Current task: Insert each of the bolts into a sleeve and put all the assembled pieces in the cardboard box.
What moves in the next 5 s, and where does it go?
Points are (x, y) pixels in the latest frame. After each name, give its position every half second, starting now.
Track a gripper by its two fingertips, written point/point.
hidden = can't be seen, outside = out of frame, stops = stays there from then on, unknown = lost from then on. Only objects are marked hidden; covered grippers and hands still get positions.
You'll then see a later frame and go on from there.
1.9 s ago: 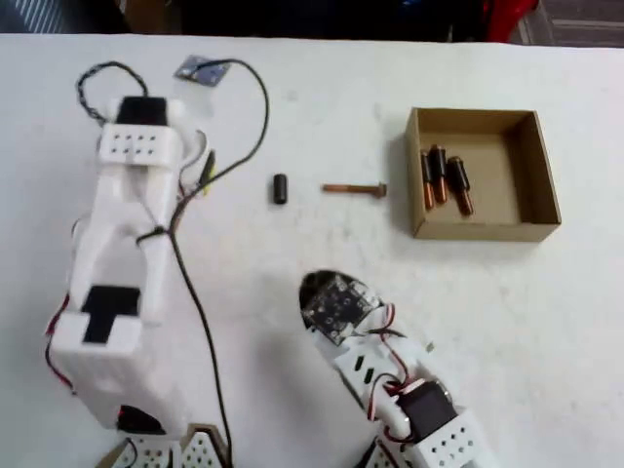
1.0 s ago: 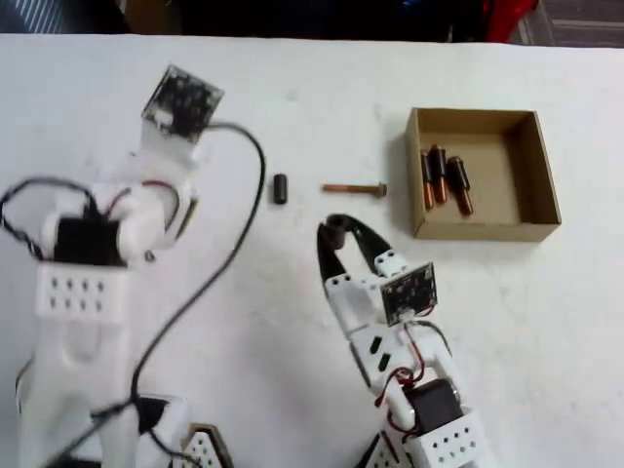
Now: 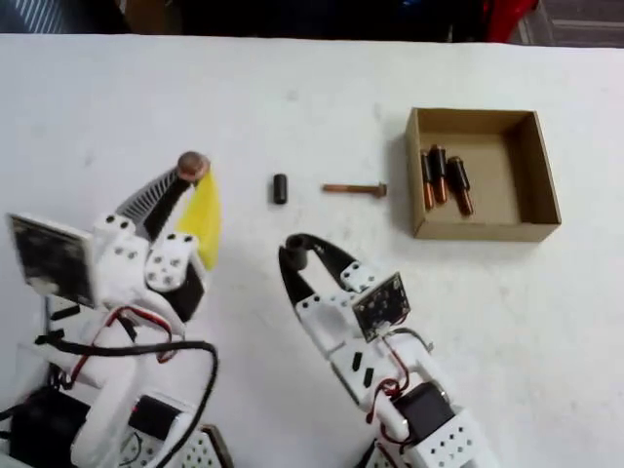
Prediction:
copper bolt: (194, 171) (223, 175) (259, 184) (295, 192) (303, 197) (303, 201) (297, 198) (294, 202) (293, 214) (297, 227) (306, 241)
black sleeve: (296, 253) (295, 254) (301, 250) (307, 247) stops
left gripper: (186, 169)/(209, 171) (215, 175)/(238, 175) (250, 180)/(273, 183) (285, 185)/(309, 192) (292, 189)/(317, 197) (293, 193)/(318, 201) (286, 191)/(311, 197) (283, 196)/(307, 201) (283, 209)/(306, 213) (285, 216)/(311, 220) (283, 205)/(326, 216)
right gripper: (282, 248)/(301, 235) (280, 249)/(300, 235) (286, 245)/(307, 233) (293, 242)/(313, 231) (294, 241)/(314, 231) (294, 242)/(314, 231) (293, 241)/(312, 230) (292, 242)/(312, 230) (290, 244)/(310, 232) (290, 244)/(311, 232) (293, 240)/(314, 229)

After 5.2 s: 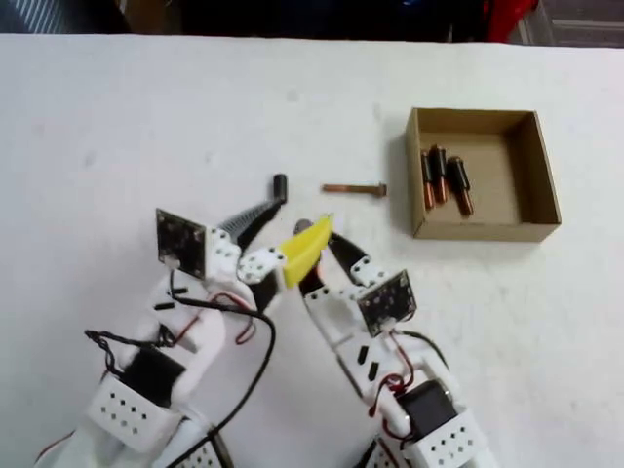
copper bolt: (309, 247) (354, 220) (399, 194) (444, 168) hidden hidden hidden hidden hidden (480, 178) (480, 178)
black sleeve: (308, 246) (354, 222) (400, 198) (447, 175) hidden hidden hidden hidden hidden (477, 169) (477, 169)
left gripper: (282, 200)/(331, 214) (240, 207)/(279, 217) (198, 214)/(226, 219) (156, 220)/(174, 221) (140, 224)/(155, 223) (143, 227)/(157, 226) (145, 228)/(160, 228) stops
right gripper: (294, 239)/(315, 228) (341, 215)/(361, 205) (387, 191)/(408, 183) (433, 167)/(454, 160) (469, 154)/(487, 152) (470, 161)/(486, 158) (467, 165)/(486, 162) (467, 169)/(487, 164) (470, 156)/(494, 151) (481, 118)/(506, 115) (501, 59)/(531, 50)

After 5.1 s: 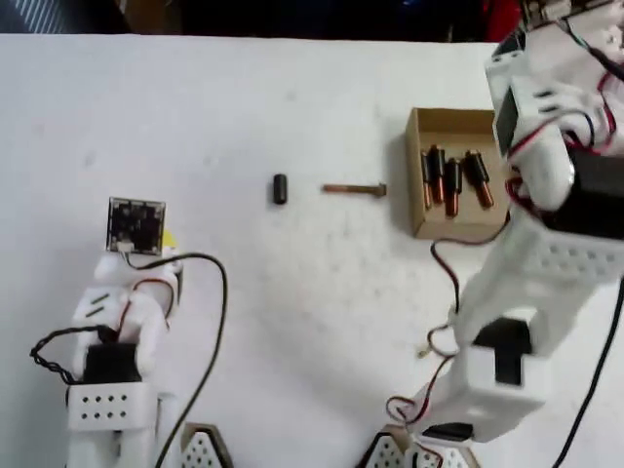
left gripper: (148, 229)/(164, 229) (148, 229)/(164, 229) (143, 229)/(159, 229) (128, 232)/(143, 231) (112, 234)/(127, 233) (110, 236)/(125, 235) stops
right gripper: (505, 47)/(536, 35) (429, 137)/(456, 119) (369, 195)/(392, 181) (326, 196)/(349, 183) (284, 197)/(306, 185) (274, 196)/(296, 186) (272, 195)/(294, 186) (270, 195)/(294, 187) (271, 195)/(294, 189) stops

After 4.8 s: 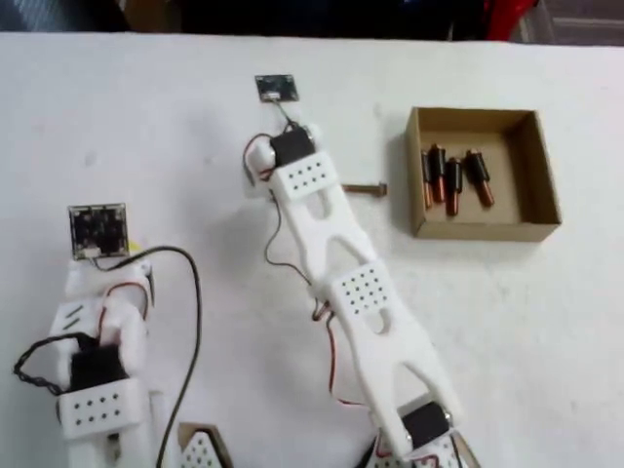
right gripper: (272, 195)/(295, 192) (274, 196)/(296, 192) (275, 197)/(296, 192) (275, 197)/(296, 193) (276, 200)/(297, 195) (277, 206)/(298, 201) (279, 209)/(299, 204) (280, 209)/(299, 204) (278, 214)/(298, 208) (279, 233)/(300, 223) (286, 258)/(309, 248)

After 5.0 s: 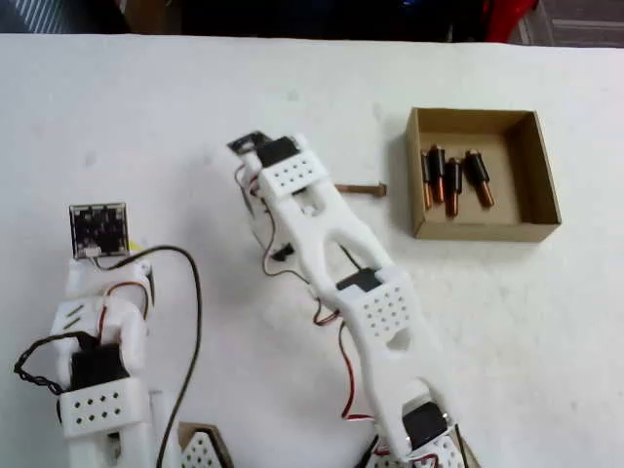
right gripper: (286, 258)/(309, 248) (282, 247)/(304, 237) (280, 245)/(303, 242) (279, 244)/(303, 247) (280, 245)/(303, 253) (281, 245)/(303, 252) (283, 244)/(304, 250) (287, 246)/(306, 250) (297, 248)/(313, 241) (297, 246)/(311, 237) (292, 217)/(307, 206)

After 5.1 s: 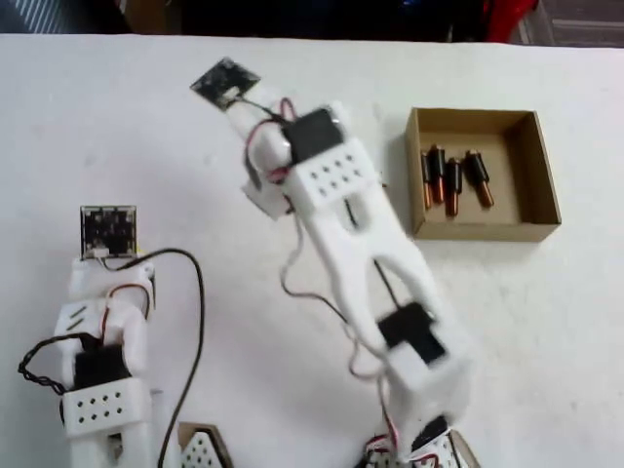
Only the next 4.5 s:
black sleeve: hidden hidden (375, 230) (365, 238) (361, 242) (359, 246) (356, 249) (378, 247) (406, 243) (434, 240)
left gripper: (119, 242)/(134, 242) (124, 248)/(137, 248) (145, 260)/(159, 263) (156, 270)/(169, 274) (178, 259)/(190, 265) (204, 243)/(213, 251) (229, 227)/(235, 238) (266, 215)/(271, 226) (305, 202)/(309, 216) (345, 190)/(348, 205)
right gripper: (291, 212)/(306, 200) (295, 202)/(315, 187) (349, 222)/(370, 209) (350, 230)/(371, 219) (347, 233)/(367, 223) (345, 237)/(364, 227) (343, 240)/(362, 231) (364, 237)/(385, 230) (392, 232)/(413, 227) (419, 227)/(442, 224)

